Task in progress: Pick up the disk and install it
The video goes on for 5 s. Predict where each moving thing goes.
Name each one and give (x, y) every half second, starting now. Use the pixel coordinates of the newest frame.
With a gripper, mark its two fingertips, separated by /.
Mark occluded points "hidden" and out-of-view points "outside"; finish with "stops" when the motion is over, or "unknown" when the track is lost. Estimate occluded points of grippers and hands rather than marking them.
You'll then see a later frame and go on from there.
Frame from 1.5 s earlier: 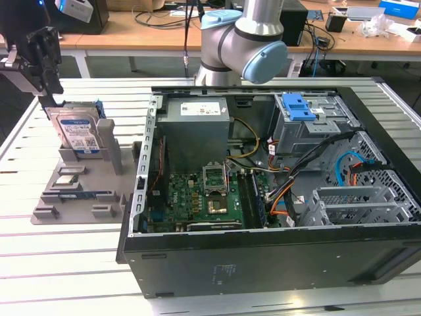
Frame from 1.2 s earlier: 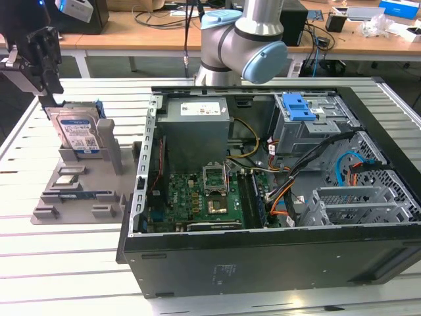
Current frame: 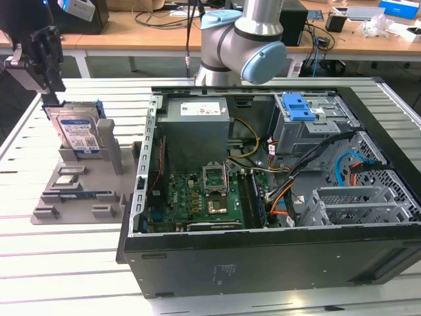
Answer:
gripper: (60, 92)/(54, 104) (62, 91)/(56, 102) (64, 91)/(58, 102) (66, 94)/(61, 105) (65, 94)/(59, 105) (64, 98)/(59, 109) (64, 99)/(59, 110) (64, 103)/(59, 113) (65, 107)/(60, 117) (67, 115)/(63, 125) (68, 117)/(64, 128)

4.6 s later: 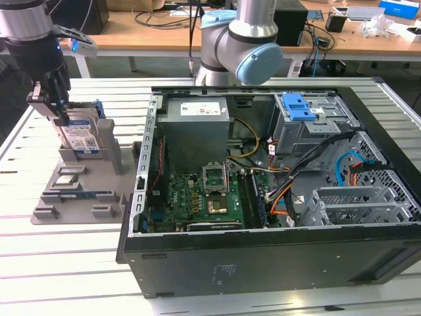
hard disk drive in blue caddy: (79, 130) (79, 130) (79, 129) (80, 129) (80, 129) (80, 129) (79, 128) (78, 125) (78, 122) (77, 120) (75, 114)
gripper: (67, 116)/(63, 126) (68, 117)/(64, 128) (67, 118)/(64, 127) (67, 118)/(65, 127) (67, 118)/(65, 127) (67, 118)/(65, 127) (67, 118)/(65, 127) (67, 118)/(65, 127) (67, 118)/(64, 126) (65, 112)/(62, 120) (61, 101)/(58, 110)

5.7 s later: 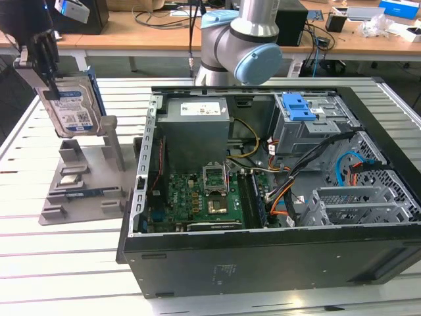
hard disk drive in blue caddy: (72, 105) (70, 99) (68, 94) (66, 88) (65, 84) (64, 81) (62, 77) (60, 73) (58, 69) (56, 65) (54, 60)
gripper: (57, 91)/(54, 99) (55, 86)/(52, 95) (53, 81)/(50, 89) (50, 75)/(47, 83) (49, 70)/(45, 78) (47, 66)/(43, 75) (46, 63)/(42, 71) (44, 59)/(40, 67) (42, 54)/(38, 62) (40, 50)/(36, 58) (38, 45)/(34, 53)

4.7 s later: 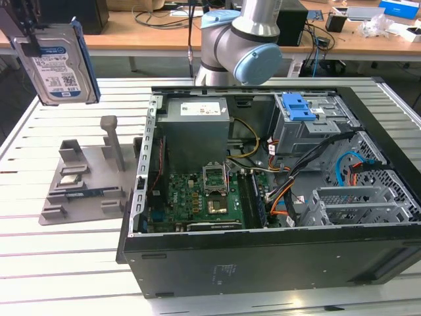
hard disk drive in blue caddy: (55, 63) (53, 59) (51, 53) (48, 47) (46, 41) (43, 34) (41, 28) (46, 29) (51, 31) (57, 32) (60, 34)
gripper: (39, 48)/(35, 56) (37, 43)/(33, 51) (34, 35)/(29, 42) (30, 26)/(25, 33) (26, 17)/(21, 25) (23, 9)/(17, 16) (23, 9)/(17, 16) (27, 9)/(22, 16) (32, 11)/(27, 18) (39, 13)/(34, 20) (43, 14)/(38, 22)

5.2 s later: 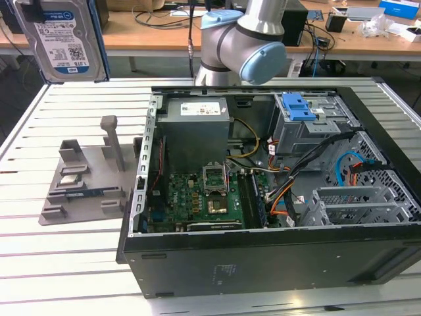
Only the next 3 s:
hard disk drive in blue caddy: (62, 34) (69, 37) (78, 39) (90, 40) (103, 42) (115, 43) (128, 45)
gripper: (45, 15)/(40, 22) (51, 17)/(46, 25) (64, 19)/(60, 27) (81, 21)/(79, 29) (97, 22)/(94, 30) (105, 23)/(103, 32) (113, 25)/(112, 33)

